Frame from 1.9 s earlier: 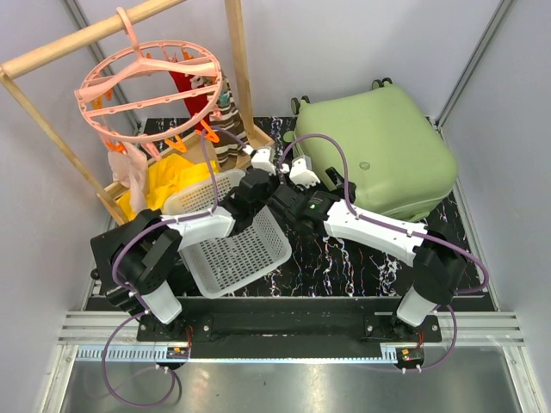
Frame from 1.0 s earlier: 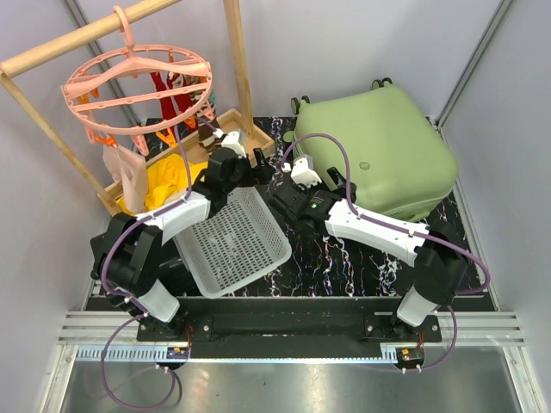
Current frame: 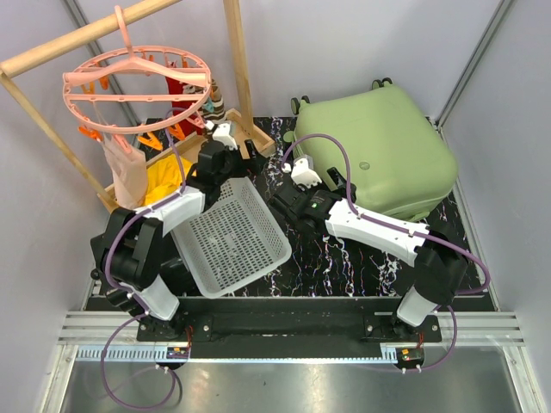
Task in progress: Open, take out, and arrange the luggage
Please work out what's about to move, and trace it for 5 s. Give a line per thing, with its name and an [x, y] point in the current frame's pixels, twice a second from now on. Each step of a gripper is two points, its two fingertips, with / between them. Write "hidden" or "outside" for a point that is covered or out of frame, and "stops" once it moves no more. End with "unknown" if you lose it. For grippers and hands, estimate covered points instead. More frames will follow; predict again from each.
green hard-shell suitcase: [375, 153] [375, 153] [375, 153] [375, 153] [377, 153] [379, 152] [379, 152] [379, 152] [379, 152] [382, 151] [387, 152]
white perforated plastic basket: [227, 233] [227, 233] [241, 235] [251, 229] stops
robot's left gripper: [242, 160]/[265, 158] [233, 162]/[255, 159] [268, 185]/[289, 185] [288, 182]/[309, 184] [300, 183]/[321, 185] [304, 187]/[323, 187] [310, 187]/[321, 187] [312, 187]/[320, 187] [318, 187]/[319, 187] stops
robot's right gripper: [329, 196]/[354, 185] [329, 196]/[354, 185] [330, 196]/[355, 186] [331, 194]/[357, 185] [335, 195]/[362, 186] [346, 188]/[374, 181] [346, 189]/[375, 182] [348, 193]/[378, 186] [341, 202]/[366, 190] [344, 197]/[366, 186] [348, 186]/[371, 176]

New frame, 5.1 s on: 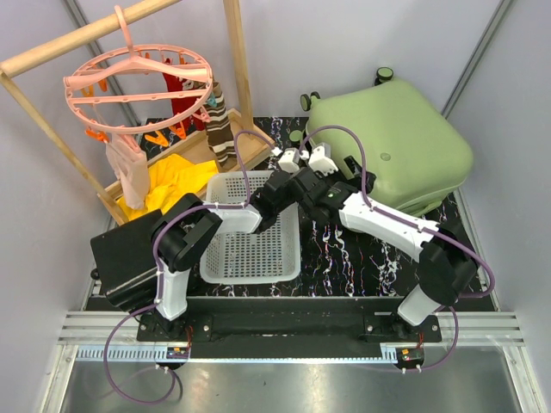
green hard-shell suitcase: [388, 152] [393, 153] [398, 154] [398, 154] [398, 154] [398, 154] [402, 153] [405, 152] [405, 152] [407, 152] [411, 152]
robot's left gripper: [321, 185]/[321, 185] [322, 185]/[322, 185] [314, 182]/[324, 182] [321, 177]/[337, 177] [319, 179]/[336, 178] [320, 176]/[338, 174] [329, 173]/[337, 172] [332, 167]/[332, 167] [330, 168]/[330, 168] [324, 175]/[326, 175] [319, 171]/[330, 171]
robot's right gripper: [351, 184]/[375, 174] [355, 181]/[380, 171] [365, 178]/[389, 169] [364, 177]/[389, 168] [365, 177]/[390, 168] [365, 177]/[390, 168] [365, 176]/[390, 168] [340, 185]/[364, 174] [340, 188]/[361, 179] [355, 190]/[373, 181] [364, 190]/[381, 181]

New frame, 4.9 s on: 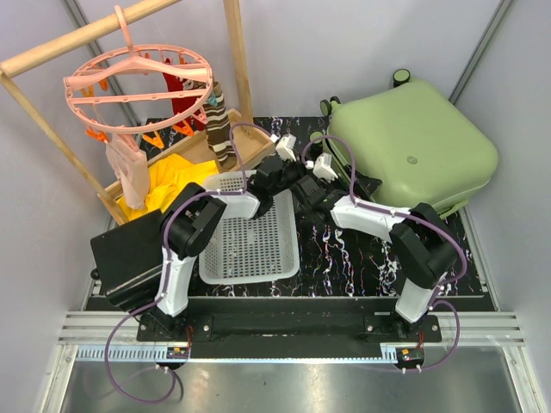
robot's left gripper: [321, 172]/[328, 172] [309, 171]/[323, 170] [304, 172]/[320, 171] [303, 168]/[319, 168] [307, 164]/[324, 166] [309, 165]/[329, 169] [303, 162]/[323, 167] [287, 184]/[308, 190] [285, 192]/[305, 198] stops
robot's right gripper: [363, 189]/[380, 180] [366, 191]/[381, 182] [367, 192]/[381, 183] [370, 188]/[387, 179] [383, 174]/[408, 173] [384, 157]/[411, 159] [368, 115]/[408, 115] [319, 113]/[345, 98] [323, 116]/[344, 98] [324, 120]/[340, 99] [327, 115]/[338, 99]

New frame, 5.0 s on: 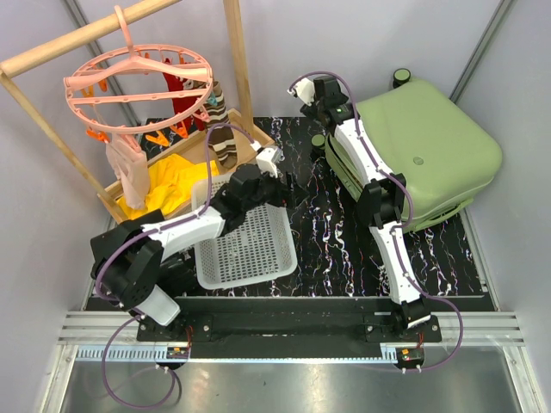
green hard-shell suitcase: [413, 153] [415, 152] [419, 151] [423, 151] [425, 152] [427, 152] [427, 152] [427, 152] [427, 152] [427, 151] [429, 148]
robot's left gripper: [289, 187]/[309, 193] [328, 172]/[348, 178] [333, 168]/[355, 169] [342, 157]/[363, 156] [343, 154]/[364, 154] [346, 154]/[366, 154] stops
robot's right gripper: [327, 115]/[338, 98] [329, 107]/[340, 90] [336, 92]/[348, 75] [338, 90]/[352, 73] [340, 83]/[362, 63] [343, 99]/[373, 83] [347, 184]/[377, 175] [346, 195]/[371, 178] [373, 190]/[390, 171] [383, 180]/[387, 161] [396, 159]/[399, 143]

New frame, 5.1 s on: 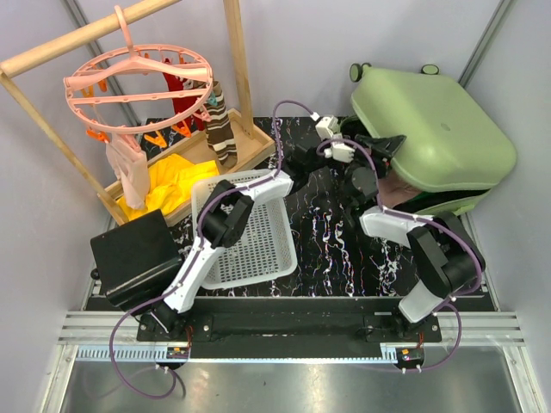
robot's left gripper: [348, 154]/[367, 157] [356, 154]/[377, 157] [347, 165]/[370, 167] [340, 174]/[363, 176] [339, 172]/[345, 171] [321, 169]/[324, 169] [309, 175]/[313, 175] [302, 179]/[305, 179] [298, 180]/[302, 179] [308, 164]/[330, 169] [280, 164]/[306, 172]
robot's right gripper: [400, 150]/[404, 135] [422, 122]/[431, 111] [429, 118]/[441, 107] [430, 116]/[442, 106] [430, 116]/[443, 106] [447, 108]/[464, 99] [497, 115]/[520, 115] [520, 125]/[546, 131] [535, 131]/outside [531, 147]/outside [494, 133]/[538, 147]

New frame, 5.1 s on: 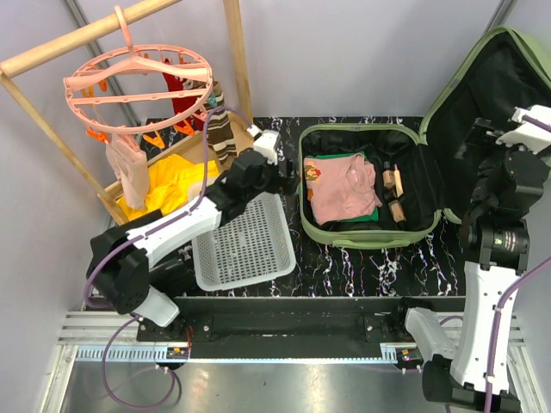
white perforated plastic basket: [241, 230] [241, 230] [250, 226] [254, 222] stops
robot's left gripper: [274, 171]/[300, 178] [266, 207]/[288, 210] [287, 205]/[301, 208] [296, 203]/[306, 208] [294, 199]/[307, 205] [240, 171]/[267, 175] [195, 177]/[223, 178] [189, 180]/[219, 182] stops
robot's right gripper: [478, 129]/[519, 140] [382, 136]/[406, 135] [374, 152]/[398, 152] [372, 159]/[394, 160] [343, 172]/[364, 170] [316, 192]/[335, 186] [309, 193]/[325, 187] [308, 195]/[326, 187] [307, 195]/[326, 186] [309, 199]/[327, 191] [312, 199]/[323, 194]

